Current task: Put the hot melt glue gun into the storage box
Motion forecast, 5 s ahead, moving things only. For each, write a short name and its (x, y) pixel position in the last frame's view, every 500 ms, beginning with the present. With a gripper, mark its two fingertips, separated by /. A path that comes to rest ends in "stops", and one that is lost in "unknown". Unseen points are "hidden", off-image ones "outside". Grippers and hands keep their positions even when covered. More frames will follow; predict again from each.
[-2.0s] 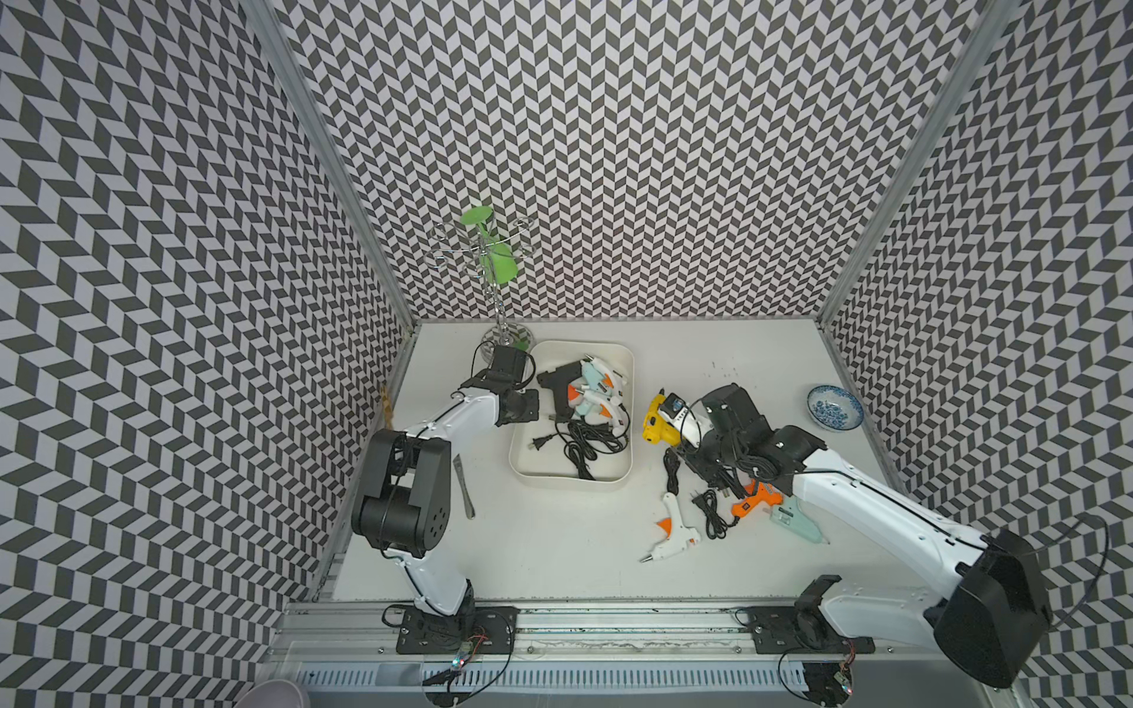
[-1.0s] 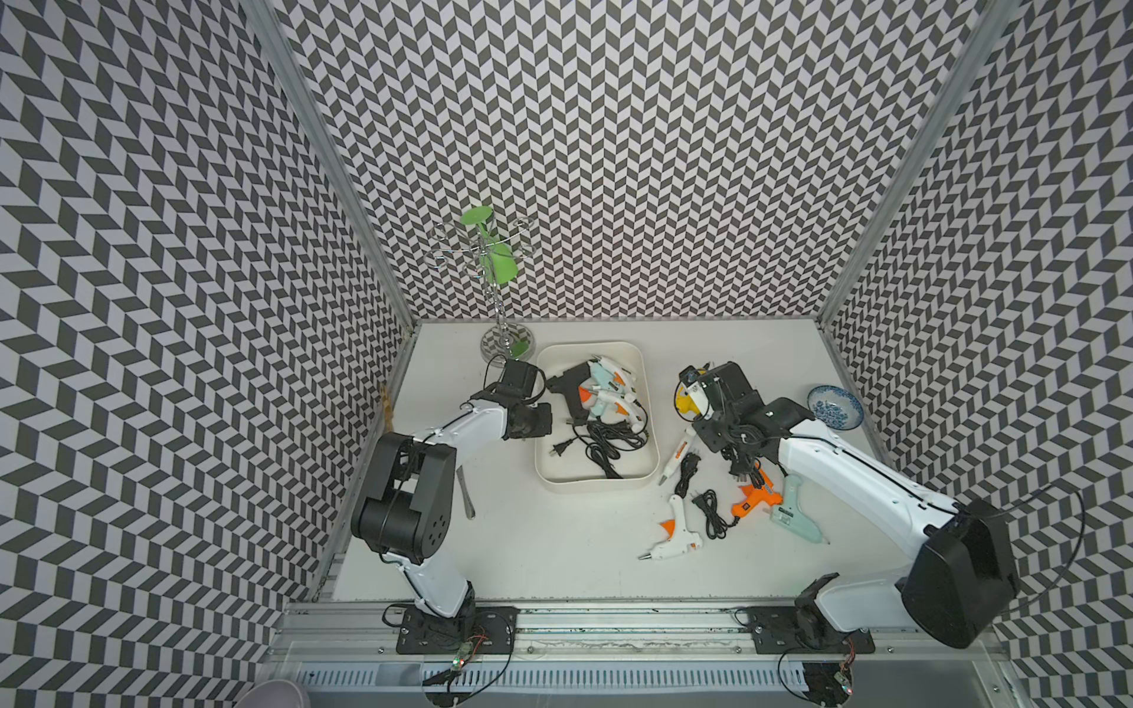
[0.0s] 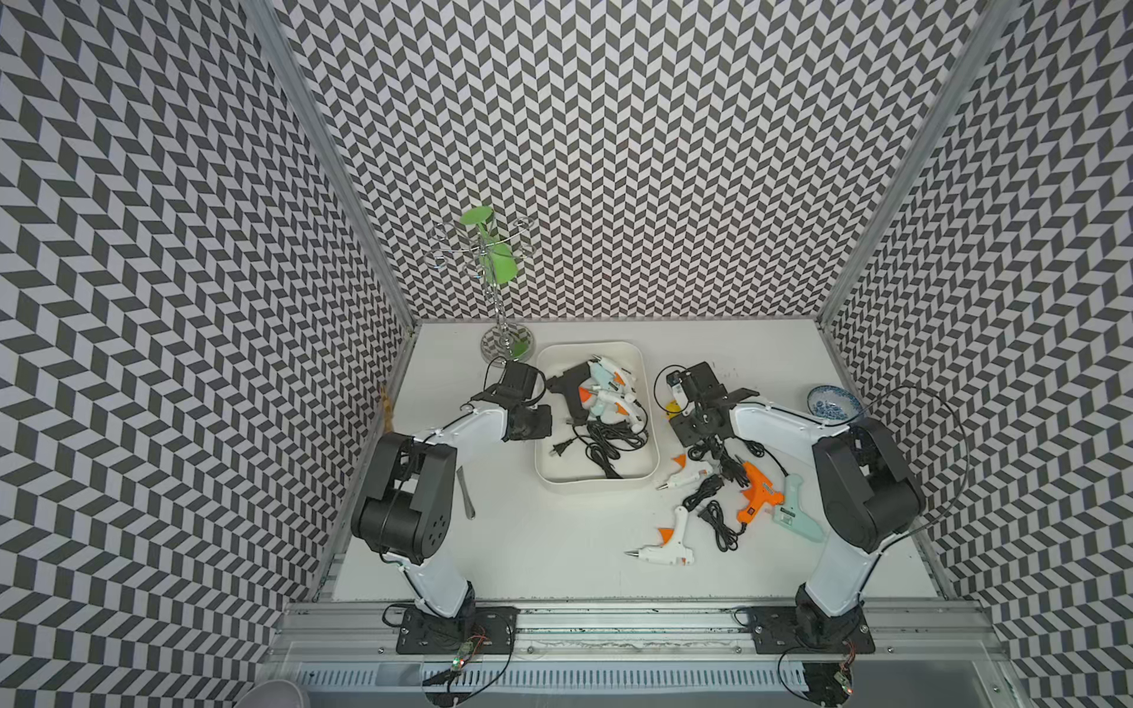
yellow glue gun: (680, 412) (684, 417) (684, 413) (688, 406) (694, 398) (689, 331) (623, 356) (558, 381) (552, 379) (556, 384) (563, 382)
robot's left gripper: (539, 428)/(546, 427) (539, 428)/(546, 427) (539, 428)/(546, 428) (539, 428)/(546, 428) (539, 428)/(546, 428) (540, 428)/(547, 428) (495, 393)/(515, 385) (480, 398)/(502, 390) (482, 403)/(503, 394) (488, 411)/(509, 403) (514, 416)/(535, 412)
robot's right gripper: (679, 430)/(701, 419) (685, 414)/(707, 405) (690, 424)/(710, 415) (693, 434)/(708, 428) (702, 420)/(714, 415) (691, 361)/(705, 354) (599, 366)/(613, 359) (563, 403)/(576, 398) (554, 399)/(567, 395) (547, 400)/(572, 392) (647, 372)/(676, 365)

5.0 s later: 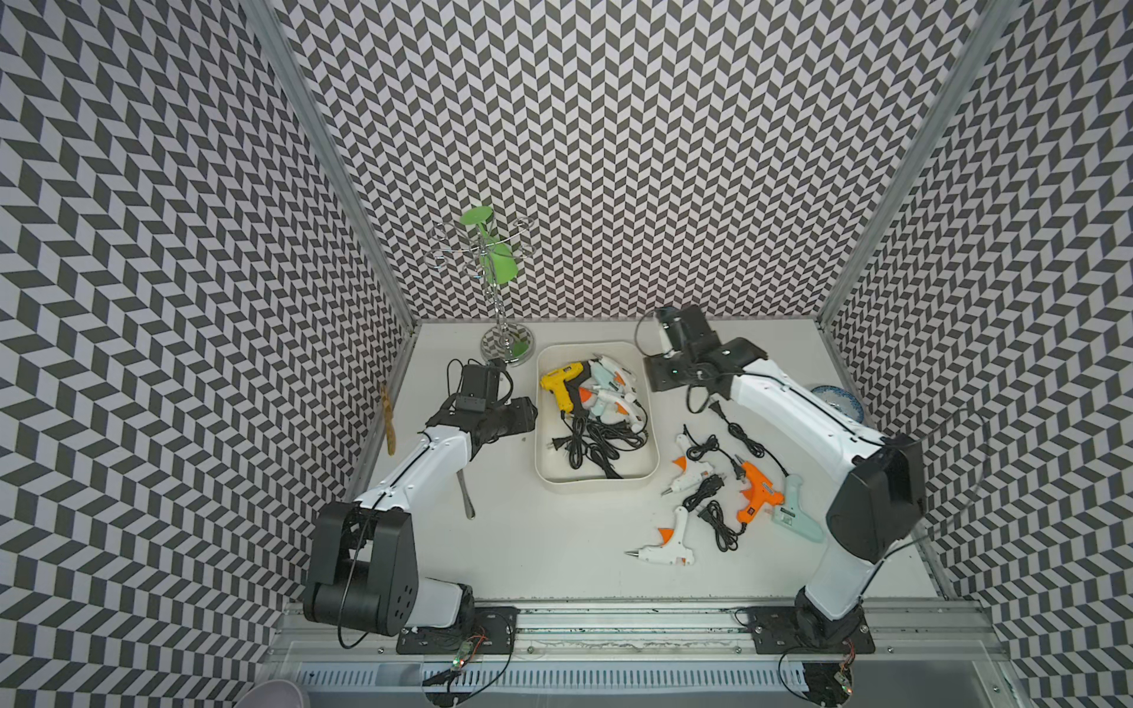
orange glue gun: (758, 492) (758, 492) (758, 492) (756, 491) (751, 488) (759, 416) (753, 353) (668, 370) (611, 400) (618, 410) (624, 414)
robot's left gripper: (514, 416)/(535, 412) (532, 400)/(554, 399) (539, 404)/(561, 403) (540, 406)/(562, 405) (540, 406)/(562, 406) (538, 406)/(559, 405) (530, 404)/(552, 403) stops
robot's right gripper: (647, 372)/(676, 365) (724, 451)/(754, 458) (739, 489)/(765, 504) (738, 504)/(761, 518) (742, 499)/(750, 504) (756, 443)/(765, 448) (759, 388)/(769, 390) (642, 381)/(651, 380) (622, 426)/(630, 424) (619, 436)/(641, 434) (657, 399)/(684, 400)

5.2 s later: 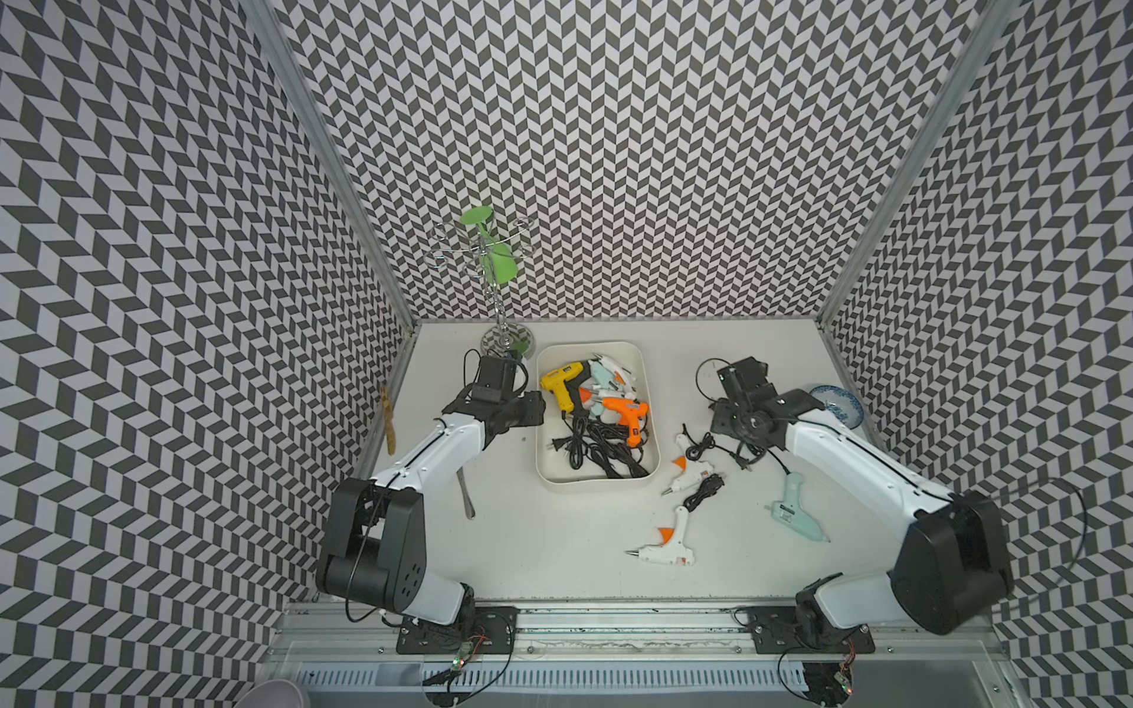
mint green glue gun: (795, 513) (795, 513) (794, 499) (792, 480) (790, 461) (702, 383) (627, 396) (595, 437) (595, 445) stops
robot's left gripper: (523, 407)/(545, 406) (530, 404)/(552, 403) (530, 400)/(552, 400) (530, 401)/(552, 400) (529, 404)/(551, 403) (510, 403)/(533, 399) (503, 402)/(526, 398) stops
robot's right gripper: (717, 420)/(746, 428) (770, 458)/(804, 479) (769, 477)/(798, 492) (772, 468)/(789, 476) (771, 435)/(785, 441) (672, 340)/(688, 341) (599, 355)/(614, 353) (565, 409)/(578, 406) (561, 417)/(575, 416) (556, 430)/(578, 428) (561, 414)/(588, 406)

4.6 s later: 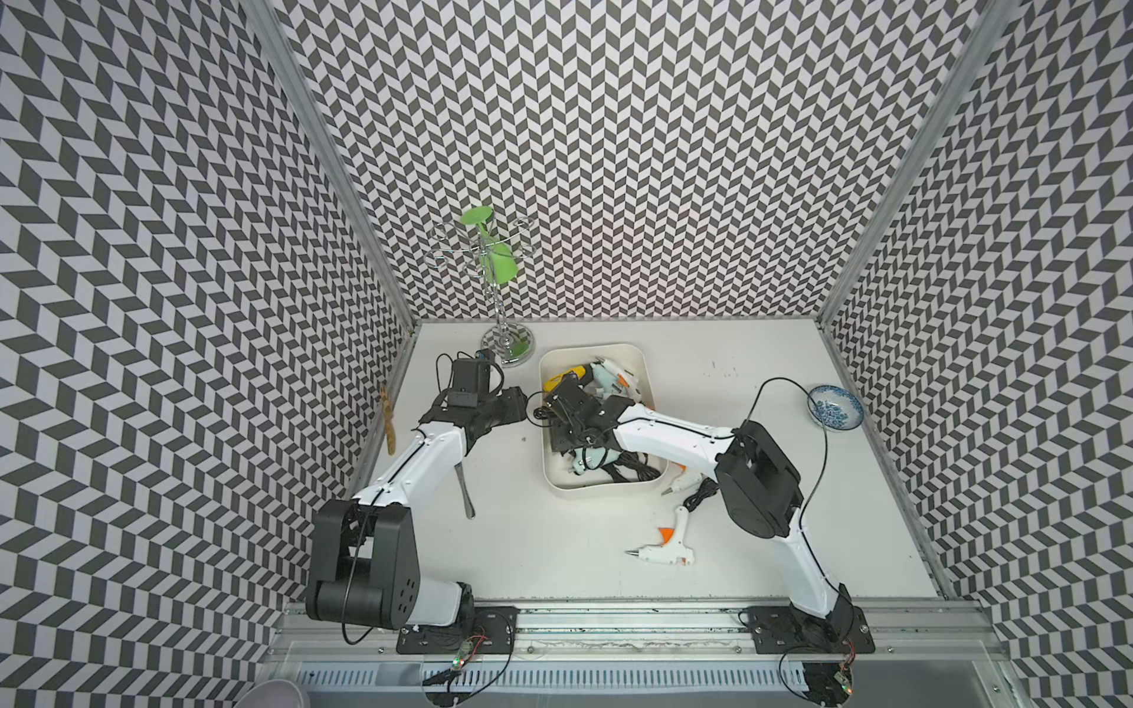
robot's right gripper: (555, 433)/(581, 429) (558, 408)/(584, 400) (544, 395)/(562, 388) (569, 426)/(577, 423) (561, 400)/(581, 391) (589, 450)/(591, 448) (563, 460)/(565, 459) (562, 453)/(586, 438) (665, 400)/(702, 397) (680, 442)/(715, 437) (685, 444)/(704, 440)

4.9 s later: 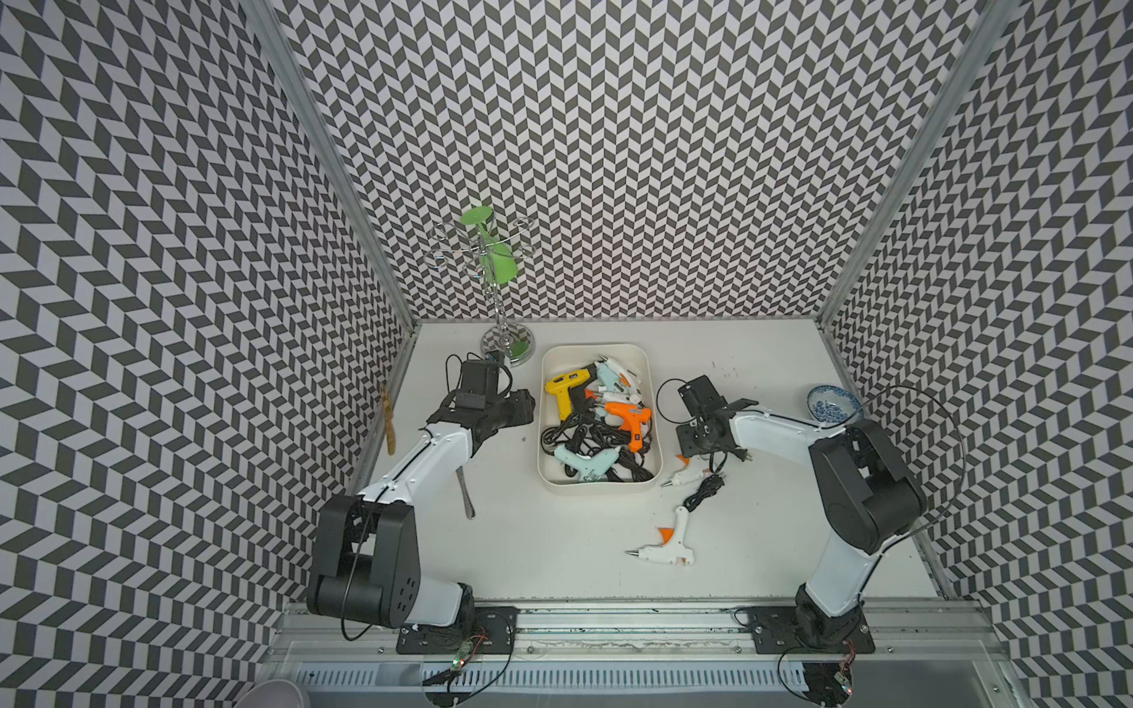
small white glue gun: (687, 469) (691, 436) (641, 399) (618, 425) (628, 467) stops
robot's right gripper: (683, 445)/(707, 441) (689, 440)/(702, 438) (649, 332)/(662, 330) (609, 415)/(622, 413) (625, 446)/(640, 447) (622, 414)/(656, 414) (629, 435)/(630, 435) (620, 444)/(638, 443) (659, 435)/(691, 439) (677, 512)/(707, 517) (670, 518)/(687, 519)

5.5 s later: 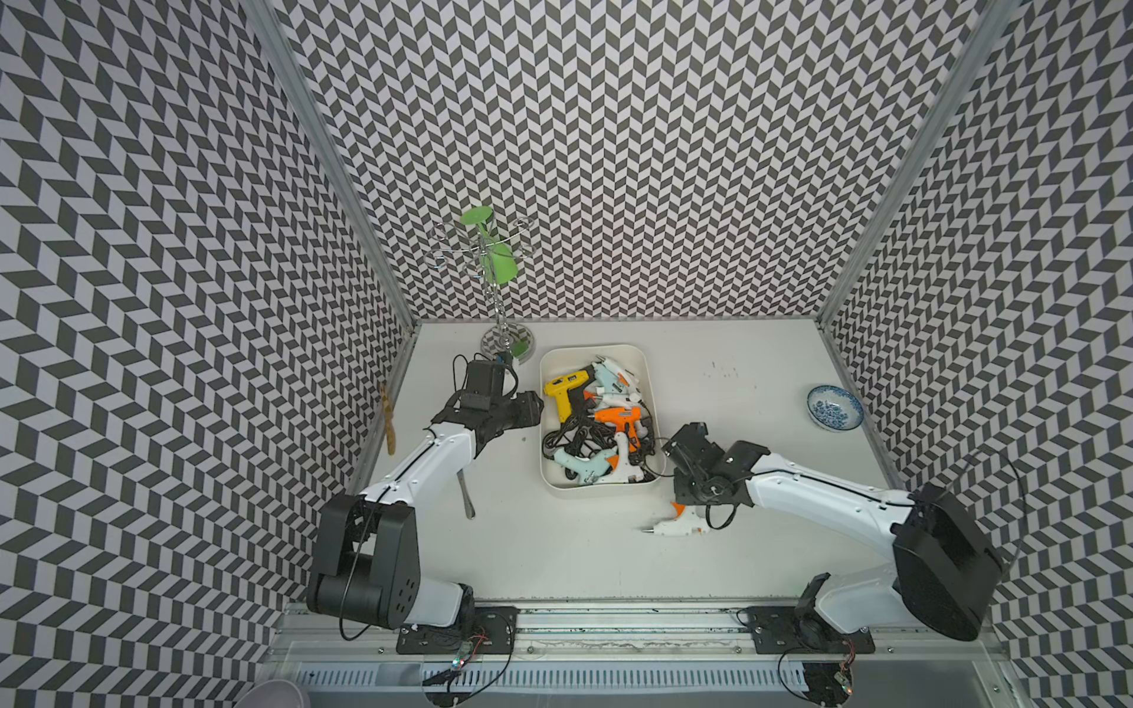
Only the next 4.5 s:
large white glue gun: (682, 517) (635, 460) (596, 421) (588, 439) stops
robot's left gripper: (520, 407)/(542, 404) (508, 405)/(529, 400) (502, 403)/(524, 398) (503, 404)/(525, 399) (503, 404)/(525, 399) (504, 404)/(526, 400) (516, 404)/(538, 400) (534, 409)/(555, 408) (540, 413)/(562, 413) (555, 402)/(576, 403)
robot's right gripper: (687, 489)/(699, 489) (666, 360)/(678, 358) (590, 399)/(599, 394) (569, 418)/(585, 411) (570, 392)/(594, 380) (586, 409)/(587, 409) (586, 389)/(605, 383) (620, 398)/(633, 395) (610, 428)/(629, 424) (657, 367)/(685, 366)

